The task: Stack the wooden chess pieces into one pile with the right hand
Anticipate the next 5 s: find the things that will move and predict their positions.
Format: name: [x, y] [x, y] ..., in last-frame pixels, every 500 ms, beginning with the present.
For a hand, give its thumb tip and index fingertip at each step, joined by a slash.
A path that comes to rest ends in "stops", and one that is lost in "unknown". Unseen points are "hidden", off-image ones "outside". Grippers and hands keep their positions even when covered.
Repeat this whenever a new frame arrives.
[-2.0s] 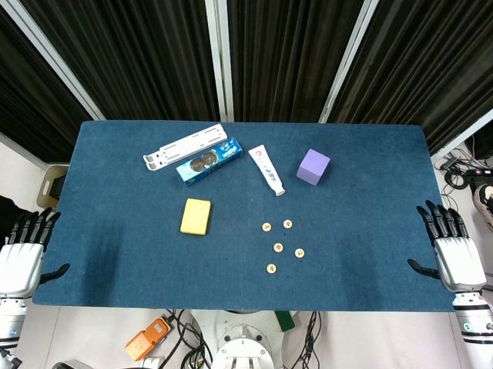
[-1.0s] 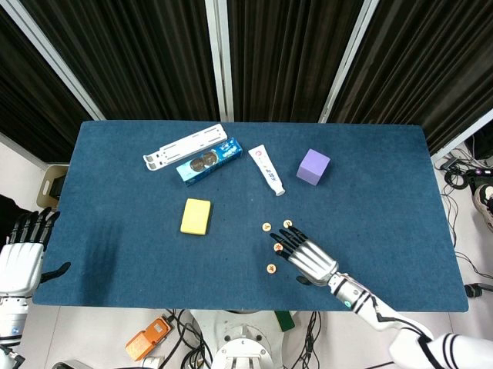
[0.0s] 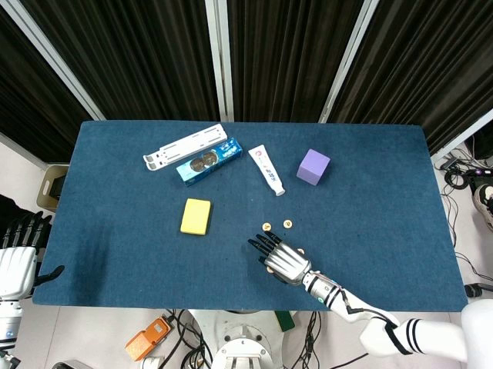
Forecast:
round wooden chess piece: [271, 268] [272, 242] [269, 225] stops
round wooden chess piece: [287, 224] hidden hidden hidden hidden hidden [287, 224] [287, 224] [280, 223] [268, 224] [267, 224]
right robot hand: [273, 273]/[260, 259] [274, 247]/[262, 231] [271, 229]/[261, 213] [269, 230]/[259, 213] [271, 229]/[260, 212] [277, 227]/[267, 208] [293, 231]/[282, 210] [289, 229]/[280, 211] [281, 227]/[272, 210] [270, 229]/[259, 211] [270, 229]/[259, 211]

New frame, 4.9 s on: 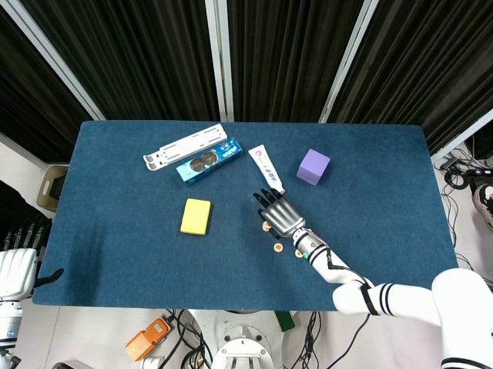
round wooden chess piece: [278, 248] [278, 248] [278, 248] [278, 248] [278, 247] [277, 246] [271, 229] [268, 223] stops
right robot hand: [270, 229]/[259, 211] [269, 229]/[258, 211] [275, 240]/[260, 222] [285, 257]/[267, 238] [282, 253]/[266, 237] [281, 251]/[266, 234] [274, 234]/[261, 216] [271, 228]/[259, 209] [271, 228]/[258, 210] [281, 234]/[268, 215] [300, 254]/[287, 234]

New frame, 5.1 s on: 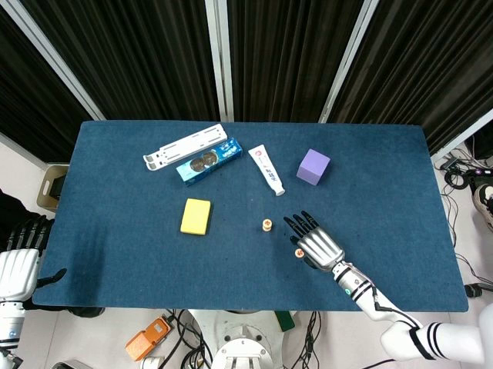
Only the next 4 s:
round wooden chess piece: [300, 253] [299, 253] [295, 248] [282, 229] [269, 224] stops
right robot hand: [304, 258]/[291, 239] [303, 258]/[292, 241] [298, 254]/[287, 237] [283, 234]/[273, 218] [270, 230]/[258, 212] [270, 229]/[258, 211] [269, 228]/[257, 211] [270, 229]/[257, 211] [303, 214]/[290, 181]

